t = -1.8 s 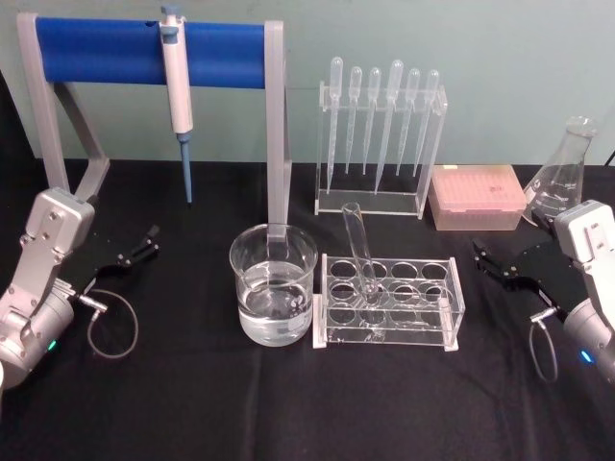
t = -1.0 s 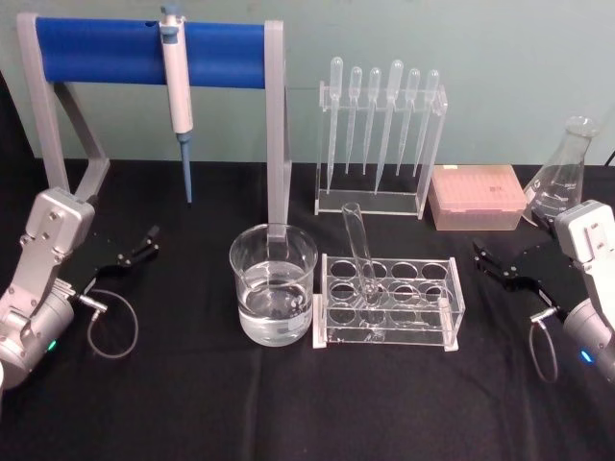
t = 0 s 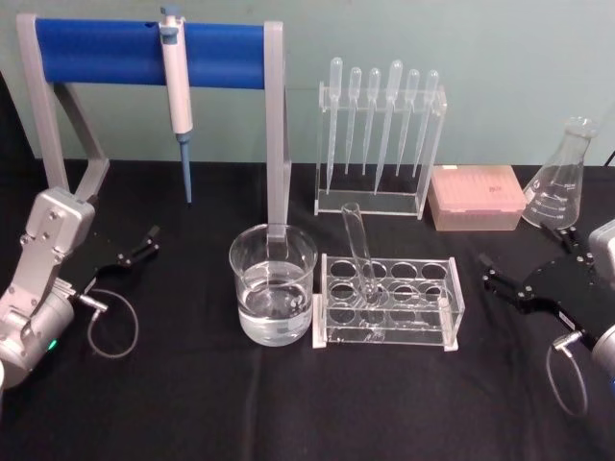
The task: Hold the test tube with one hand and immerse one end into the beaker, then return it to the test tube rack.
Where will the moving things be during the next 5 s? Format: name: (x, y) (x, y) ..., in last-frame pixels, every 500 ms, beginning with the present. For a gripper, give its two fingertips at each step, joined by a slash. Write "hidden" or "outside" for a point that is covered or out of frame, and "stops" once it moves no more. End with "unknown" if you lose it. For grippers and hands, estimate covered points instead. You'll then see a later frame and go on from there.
glass test tube: (364, 272) (364, 272) (365, 271) (366, 269) (367, 268) (380, 234) (390, 205) stops
right gripper: (482, 257)/(543, 226) (381, 291)/(432, 247) (368, 277)/(410, 242) (355, 263)/(388, 238) (341, 250)/(365, 233) (356, 212)/(374, 200) (366, 180)/(384, 167) stops

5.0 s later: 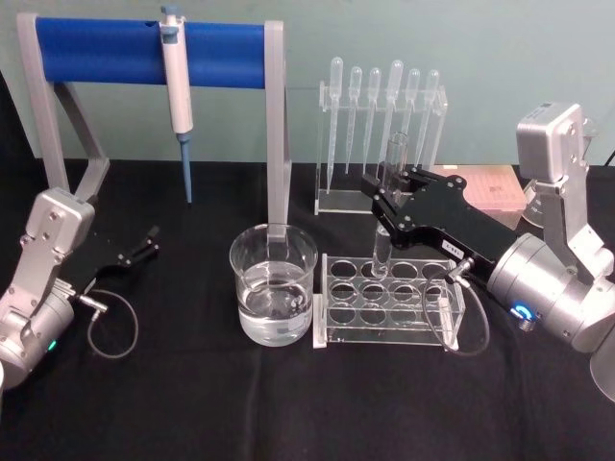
glass test tube: (389, 205) (389, 205) (389, 205) (389, 205) (389, 205) (367, 185) (317, 186) (279, 217) (277, 244) (276, 247) (275, 250)
right gripper: (365, 180)/(383, 167) (365, 180)/(383, 167) (365, 180)/(383, 167) (365, 180)/(383, 167) (365, 180)/(383, 167) (342, 160)/(361, 148) (291, 160)/(310, 148) (254, 192)/(273, 180) (252, 220)/(270, 208) (250, 224)/(268, 213) (249, 227)/(267, 215)

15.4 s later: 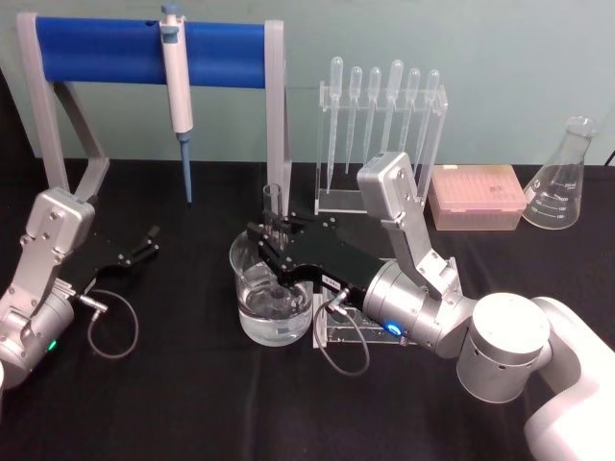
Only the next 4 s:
glass test tube: (276, 250) (276, 239) (297, 190) (383, 177) (390, 214) (375, 235) (367, 256) (365, 271) (365, 272)
right gripper: (250, 227)/(268, 215) (250, 215)/(268, 204) (269, 163)/(288, 152) (356, 150)/(376, 137) (365, 189)/(384, 177) (349, 213)/(368, 201) (336, 235)/(362, 220) (346, 257)/(384, 234) (414, 279)/(468, 246)

